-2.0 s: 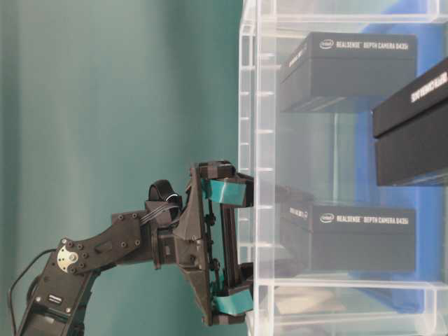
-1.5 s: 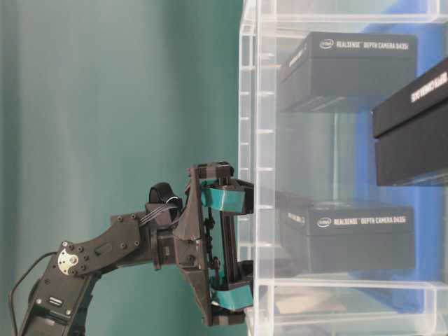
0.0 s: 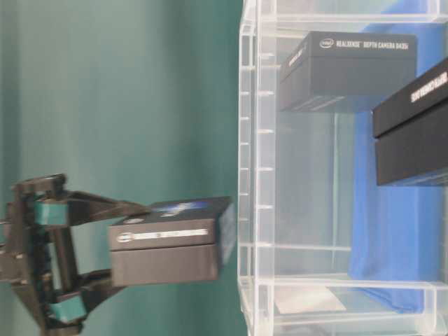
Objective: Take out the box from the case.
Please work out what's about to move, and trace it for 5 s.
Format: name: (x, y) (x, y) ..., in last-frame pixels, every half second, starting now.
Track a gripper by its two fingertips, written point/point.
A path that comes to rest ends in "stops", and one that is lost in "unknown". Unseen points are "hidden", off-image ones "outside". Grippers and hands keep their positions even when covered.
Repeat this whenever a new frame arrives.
black RealSense camera box: (172, 242) (155, 243) (139, 244) (122, 246) (122, 246) (122, 246) (119, 260) (109, 290) (113, 312) (189, 323) (278, 324)
robot's left gripper: (155, 257)/(148, 210) (102, 263)/(92, 215) (100, 263)/(91, 215) (101, 264)/(91, 216) (100, 264)/(90, 216) (101, 264)/(92, 216) (103, 268)/(93, 215) (79, 318)/(67, 243) outside/(25, 305) outside/(68, 307) outside/(274, 331)

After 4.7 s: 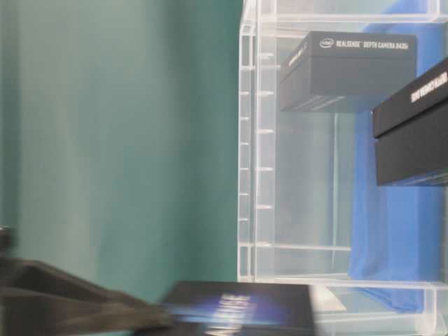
black RealSense camera box: (234, 326) (307, 324) (380, 322) (427, 322) stops
robot's left gripper: outside/(144, 319) outside outside outside/(434, 332) outside/(425, 309) outside/(350, 299) outside/(128, 306) outside outside outside outside

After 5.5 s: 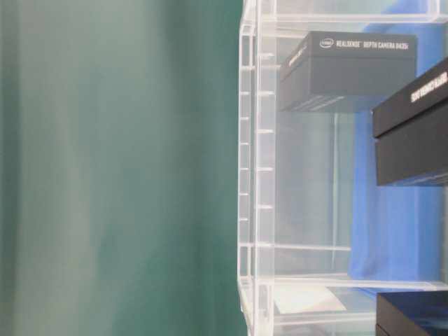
robot's right gripper: outside outside outside (205, 29)/outside (221, 115)/(232, 39) (220, 117)/(230, 41) (220, 116)/(230, 40) (224, 118)/(233, 41) (231, 118)/(239, 42) (251, 115)/(257, 39) (278, 118)/(284, 45)

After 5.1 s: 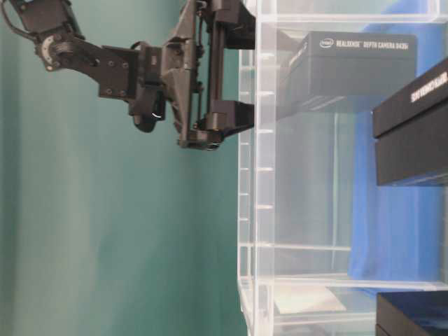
black RealSense camera box: (349, 72) (349, 72) (349, 69) (325, 69) (302, 69) (273, 66) (234, 59) (195, 51) (172, 47) stops
robot's right gripper: (286, 118)/(292, 44) (308, 121)/(313, 48) (309, 112)/(312, 58) (308, 113)/(312, 59) (296, 113)/(299, 59) (218, 102)/(219, 48) (146, 94)/(148, 39) (139, 86)/(139, 31) stops

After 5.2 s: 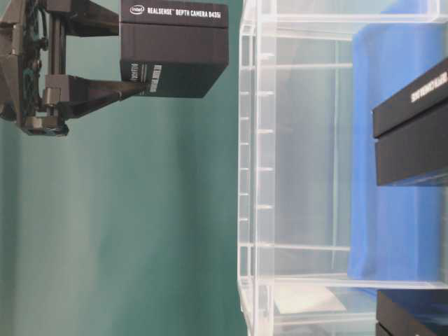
black RealSense camera box: (174, 47) (170, 38) (158, 17) (206, 5) (302, 3) (372, 2) (393, 3) (413, 5) (427, 6) stops
robot's right gripper: (139, 86)/(139, 31) (132, 86)/(131, 25) (110, 54)/outside (95, 14)/outside (207, 6)/outside outside outside outside (405, 6)/outside (302, 18)/outside (185, 20)/outside

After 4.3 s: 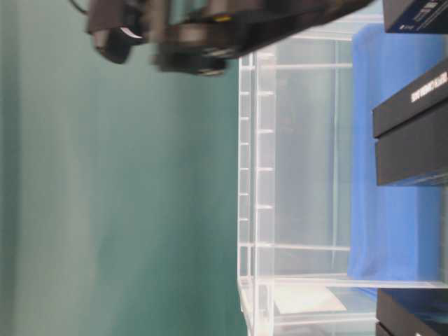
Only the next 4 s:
robot's right gripper: (358, 13)/outside (203, 18)/outside (186, 7)/outside outside outside outside outside stops

